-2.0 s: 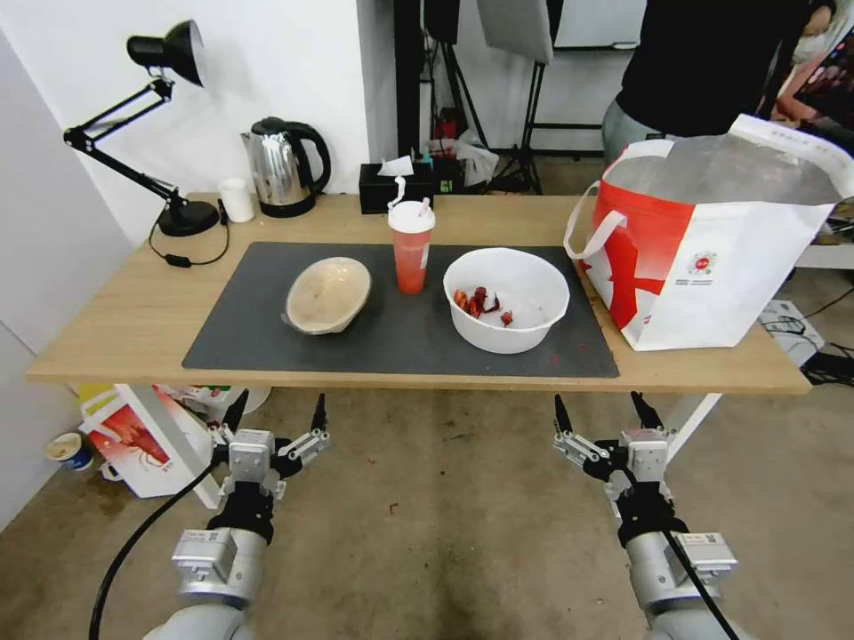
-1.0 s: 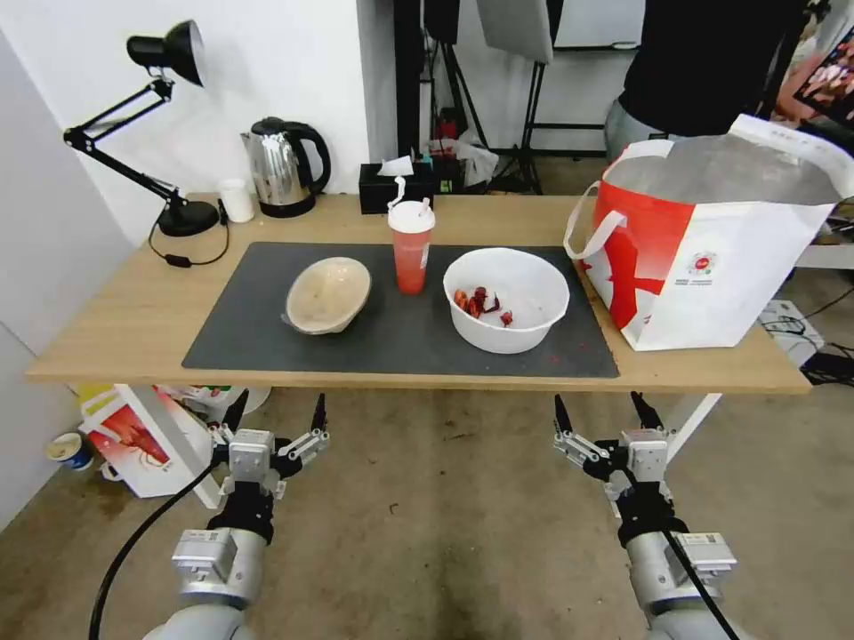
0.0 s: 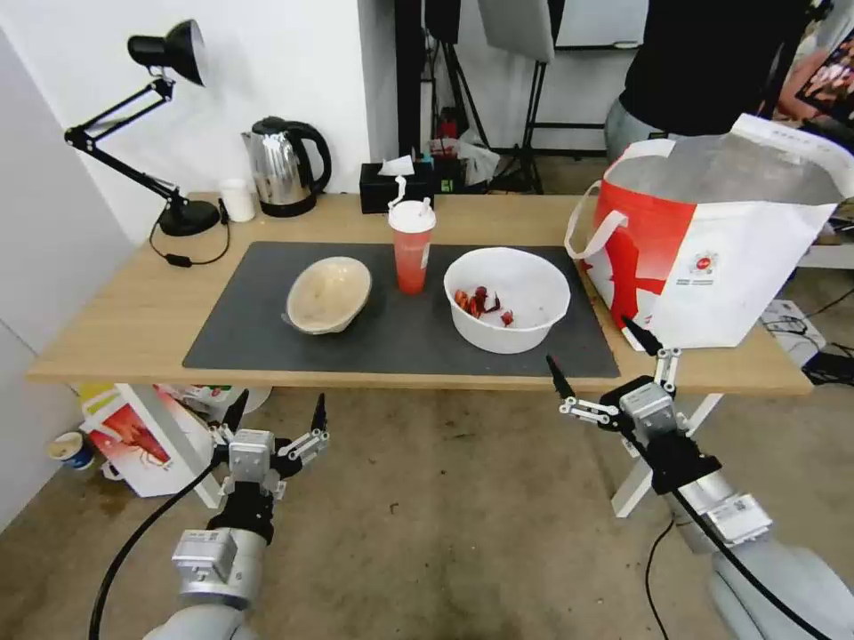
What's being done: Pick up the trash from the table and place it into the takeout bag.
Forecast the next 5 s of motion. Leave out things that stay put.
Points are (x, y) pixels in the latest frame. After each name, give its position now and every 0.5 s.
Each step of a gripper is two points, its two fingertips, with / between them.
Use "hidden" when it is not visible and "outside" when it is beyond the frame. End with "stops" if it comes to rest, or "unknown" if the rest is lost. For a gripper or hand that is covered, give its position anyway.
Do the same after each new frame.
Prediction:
right gripper: (548, 355)/(623, 316) (537, 341)/(603, 282) (525, 328)/(583, 247) (516, 311)/(574, 221) (510, 292)/(572, 201) (501, 309)/(551, 223) (509, 319)/(545, 240) (526, 273)/(574, 202) (481, 256)/(524, 186) (447, 264)/(477, 195) (444, 278)/(469, 216)

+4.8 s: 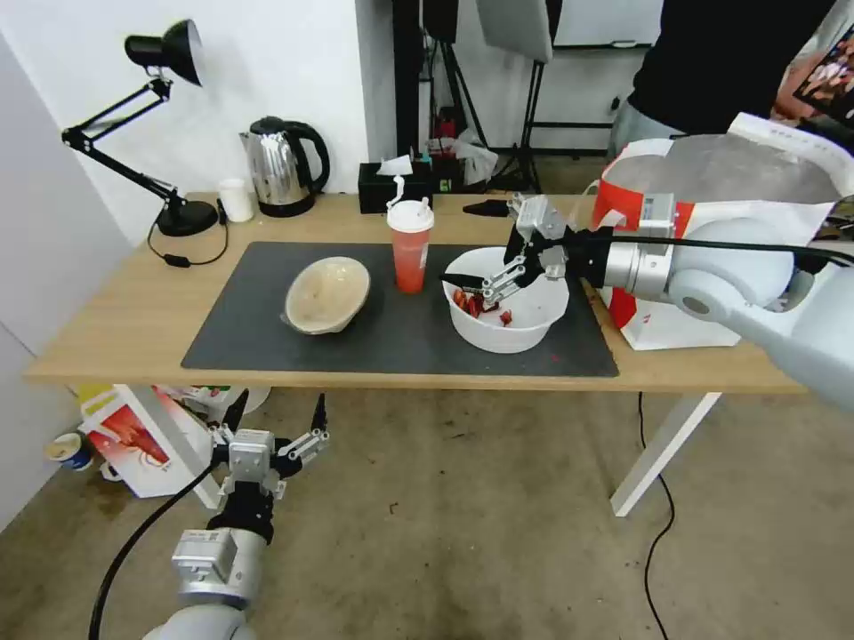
right gripper: (440, 276)/(463, 209) (448, 280)/(479, 225) (454, 298)/(488, 248) (460, 321)/(494, 274) (468, 328)/(503, 284) (468, 321)/(501, 278) (464, 319)/(494, 276) (464, 327)/(493, 283) (465, 334)/(494, 290) (465, 340)/(492, 296) (464, 345)/(488, 300)

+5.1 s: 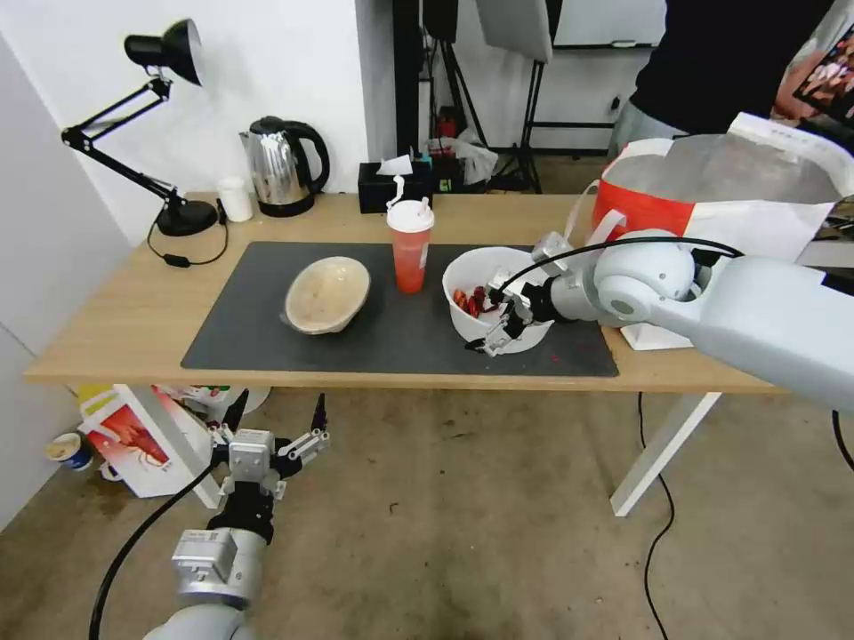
white plastic bowl with food scraps: (506, 299) (506, 299) (506, 299) (506, 299) (506, 299) (506, 295) (511, 295) (515, 284) (514, 252) (506, 179) (518, 65)
right gripper: (466, 347)/(490, 301) (471, 345)/(496, 301) (476, 344)/(500, 299) (476, 343)/(500, 300) (476, 339)/(483, 311) (478, 332)/(482, 320) (481, 329)/(485, 318) (480, 314)/(484, 305) (473, 281)/(478, 272) (464, 211)/(471, 201) (462, 93)/(470, 85)

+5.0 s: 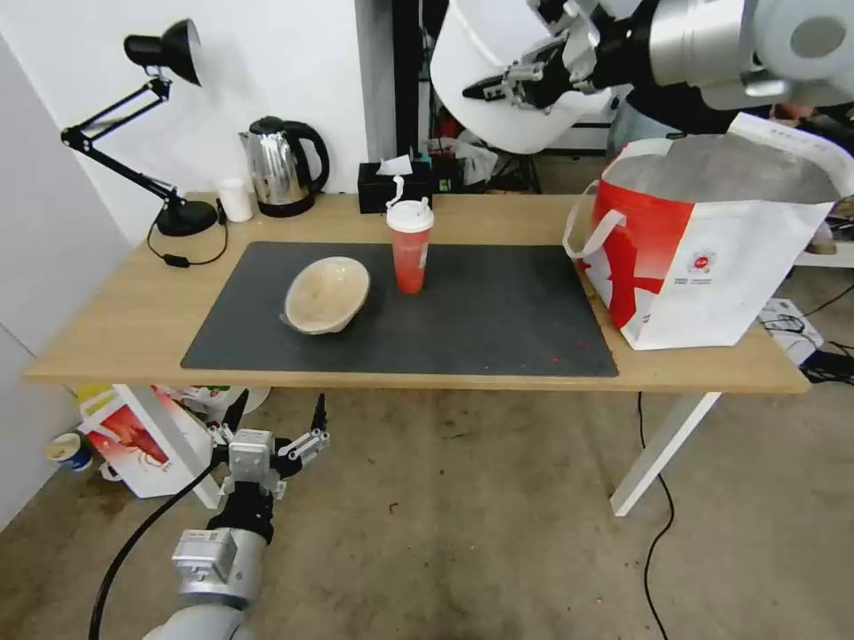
white plastic bowl with food scraps: (518, 65) (542, 60) (606, 72) (657, 97) (677, 139) (691, 160) hidden hidden hidden hidden hidden
right gripper: (462, 93)/(470, 85) (486, 85)/(494, 77) (550, 100)/(558, 92) (599, 115)/(607, 107) (622, 155)/(628, 147) (638, 176)/(645, 168) (631, 161)/(663, 131) (624, 146)/(681, 94) (615, 119)/(697, 48) (642, 57)/(787, 9) (637, 123)/(761, 110)

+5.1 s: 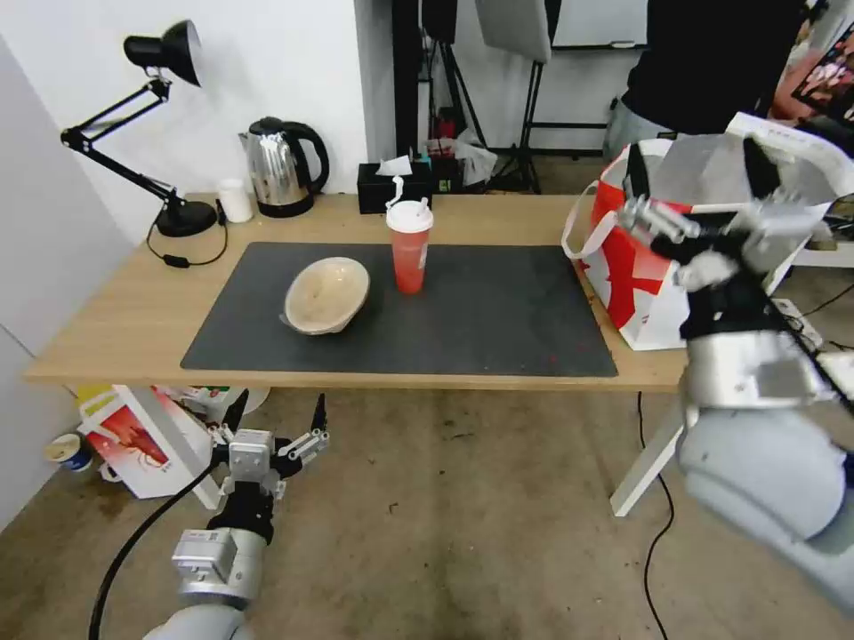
right gripper: (634, 143)/(749, 137) (610, 247)/(713, 251) (599, 335)/(694, 347) (570, 392)/(651, 396) (569, 390)/(650, 393) (576, 383)/(657, 389) (578, 387)/(658, 391) (578, 388)/(659, 391) (578, 389)/(659, 392) (484, 307)/(560, 276) (463, 292)/(529, 263)

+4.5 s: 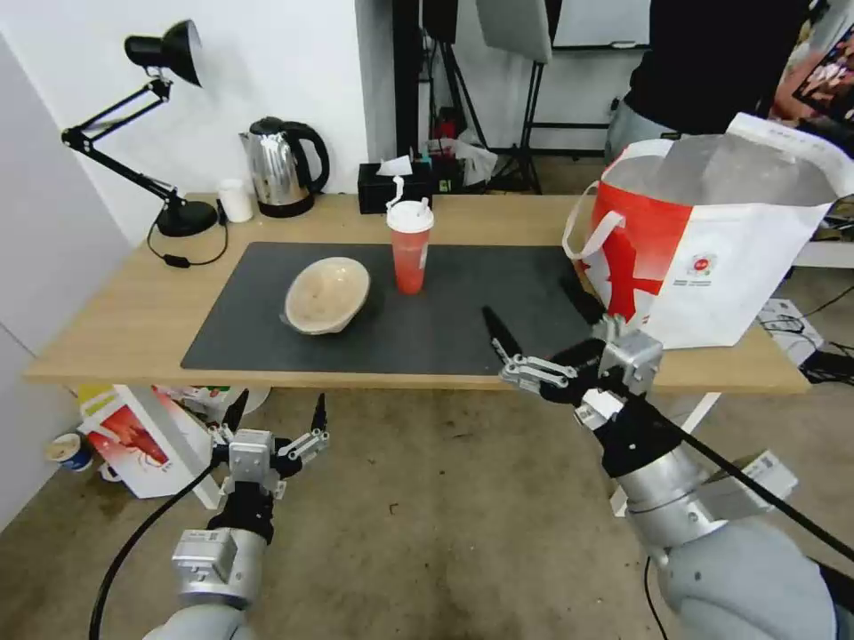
right gripper: (484, 307)/(560, 276) (463, 292)/(529, 263) (442, 276)/(497, 249) (424, 269)/(475, 245) (419, 263)/(470, 241) (423, 253)/(474, 235) (424, 237)/(472, 221) (404, 237)/(449, 219) (395, 239)/(437, 221) (391, 239)/(430, 222) (391, 241)/(426, 224)

